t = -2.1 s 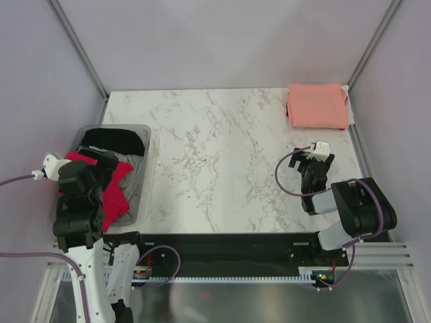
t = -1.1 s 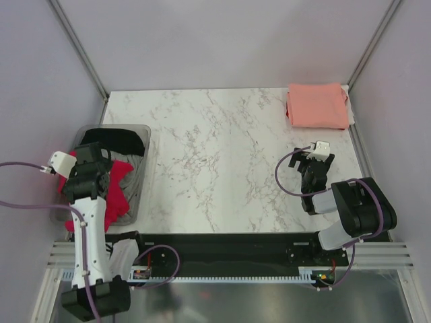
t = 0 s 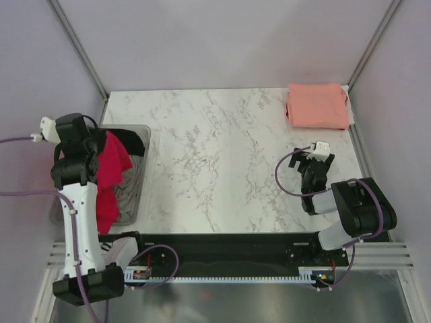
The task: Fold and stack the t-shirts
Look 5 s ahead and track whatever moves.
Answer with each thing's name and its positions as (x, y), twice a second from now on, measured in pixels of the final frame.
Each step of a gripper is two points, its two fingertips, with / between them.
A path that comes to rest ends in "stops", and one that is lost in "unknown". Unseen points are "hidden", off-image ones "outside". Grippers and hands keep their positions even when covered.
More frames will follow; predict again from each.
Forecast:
red t-shirt: (100, 180) (153, 170) (219, 178) (218, 183) stops
robot's left gripper: (102, 131)/(102, 131) (229, 112)/(229, 112) (283, 164)/(304, 162) (244, 156)/(270, 157) (185, 193)/(207, 191) (162, 212)/(181, 201) (165, 173)/(183, 161) (182, 148)/(200, 140) (183, 151)/(200, 144) (185, 151)/(201, 144) (185, 147)/(201, 140)
robot's right gripper: (297, 151)/(319, 155) (297, 151)/(319, 155) (297, 152)/(319, 155) (297, 152)/(319, 155) (297, 152)/(319, 155) (294, 121)/(317, 125) (270, 174)/(289, 181) (270, 210)/(289, 219) (255, 226)/(274, 231) (262, 221)/(268, 222) (268, 223)/(268, 223)

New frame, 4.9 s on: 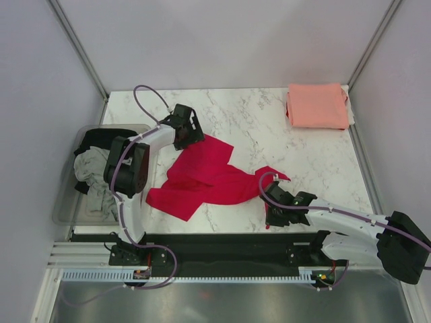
red t-shirt: (218, 183) (218, 183) (218, 182) (207, 162) (213, 154) (208, 148) (235, 146) (257, 215) (226, 188) (244, 177) (251, 173)
robot's left gripper: (186, 147)/(202, 140) (181, 134)/(198, 130) (199, 135)/(199, 135) (191, 104)/(191, 104) (119, 87)/(119, 87) (115, 116)/(115, 116) (85, 110)/(85, 110) (13, 127)/(13, 127) (157, 43)/(157, 43) (168, 89)/(184, 82) (187, 129)/(205, 125)
robot's right gripper: (268, 223)/(268, 223) (267, 222)/(267, 222) (267, 222)/(267, 222) (273, 206)/(273, 206) (295, 171)/(295, 171) (309, 98)/(309, 98) (378, 82)/(378, 82) outside (360, 92)/(360, 92) (302, 103)/(325, 109) (281, 137)/(302, 142)

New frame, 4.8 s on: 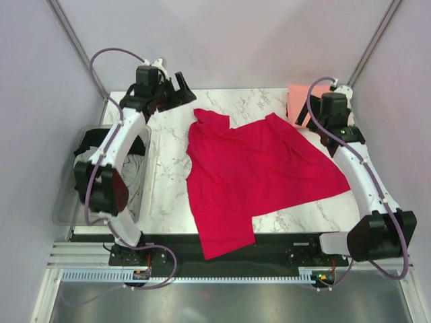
red t-shirt: (251, 173) (251, 173) (251, 173) (251, 173) (251, 173) (249, 171) (248, 171) (247, 171) (251, 159) (242, 158) (246, 169)
robot's left gripper: (176, 104)/(194, 98) (184, 174)/(203, 169) (196, 225)/(215, 225) (197, 247)/(215, 247) (214, 246)/(214, 246) (195, 225)/(195, 225) (191, 229)/(191, 229) (191, 227)/(191, 227) (189, 186)/(189, 186) (143, 110)/(143, 110) (119, 107)/(119, 107)
robot's right gripper: (301, 118)/(324, 126) (281, 150)/(303, 154) (309, 163)/(329, 175) (314, 171)/(332, 186) (317, 174)/(334, 190) (332, 181)/(345, 199) (340, 190)/(346, 201) (336, 190)/(336, 190) (348, 143)/(348, 143) (374, 98)/(374, 98) (424, 111)/(424, 111)

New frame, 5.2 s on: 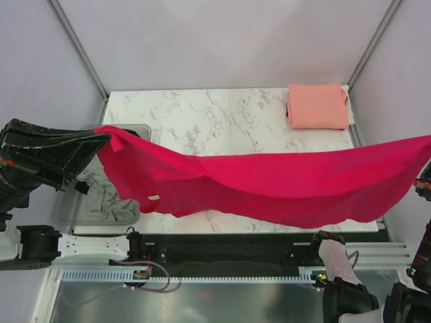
red t-shirt: (263, 180) (253, 183) (243, 165) (239, 169) (239, 170) (239, 170) (239, 170) (239, 170) (238, 167) stops
robot's left gripper: (109, 131)/(109, 131) (141, 86)/(141, 86) (181, 73)/(181, 73) (172, 112)/(190, 106) (161, 151)/(182, 145) (173, 223)/(191, 220) (181, 241)/(196, 238) (192, 233)/(192, 233) (187, 222)/(187, 222) (188, 217)/(188, 217) (188, 217)/(188, 217)
robot's right gripper: outside (414, 109)/(414, 109) (351, 122)/(351, 122) (311, 101)/(329, 114) (311, 145)/(331, 158) (299, 173)/(318, 187) (300, 177)/(318, 191) (301, 186)/(319, 201) (292, 172)/(309, 185) (314, 178)/(329, 192) (314, 190)/(321, 198)

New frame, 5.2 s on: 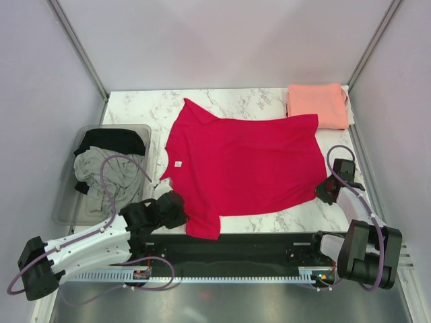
red t-shirt: (238, 166) (238, 166) (240, 164) (242, 157) (241, 152) stops
robot's left gripper: (188, 217)/(188, 217) (190, 209)/(190, 209) (179, 209)/(179, 209) (176, 173)/(176, 173) (178, 150)/(178, 150) (172, 138)/(191, 135) (160, 170)/(179, 163) (163, 183)/(179, 173) (168, 182)/(174, 177) (167, 185)/(179, 176) (173, 184)/(173, 184)
robot's right gripper: (317, 194)/(318, 195) (319, 190)/(319, 190) (318, 197)/(318, 197) (319, 176)/(319, 176) (317, 161)/(317, 161) (309, 142)/(324, 157) (312, 168)/(327, 183) (313, 175)/(323, 185) (320, 179)/(320, 179) stops

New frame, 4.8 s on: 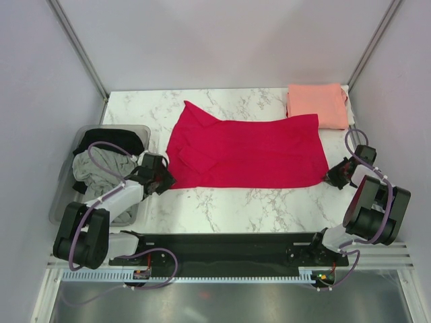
red t-shirt: (242, 151) (245, 149) (242, 166) (242, 177) stops
robot's left gripper: (169, 186)/(175, 181) (174, 176)/(174, 176) (162, 174)/(162, 174) (161, 201)/(167, 196) (161, 165)/(173, 157) (178, 129)/(186, 125) (179, 122)/(187, 118) (184, 120)/(184, 120) stops
robot's right gripper: (324, 179)/(324, 179) (323, 176)/(323, 176) (333, 178)/(333, 178) (328, 194)/(331, 200) (325, 179)/(335, 200) (323, 155)/(336, 173) (321, 153)/(334, 170) (318, 156)/(331, 173) (318, 139)/(330, 151) (313, 137)/(321, 143) (317, 140)/(317, 140)

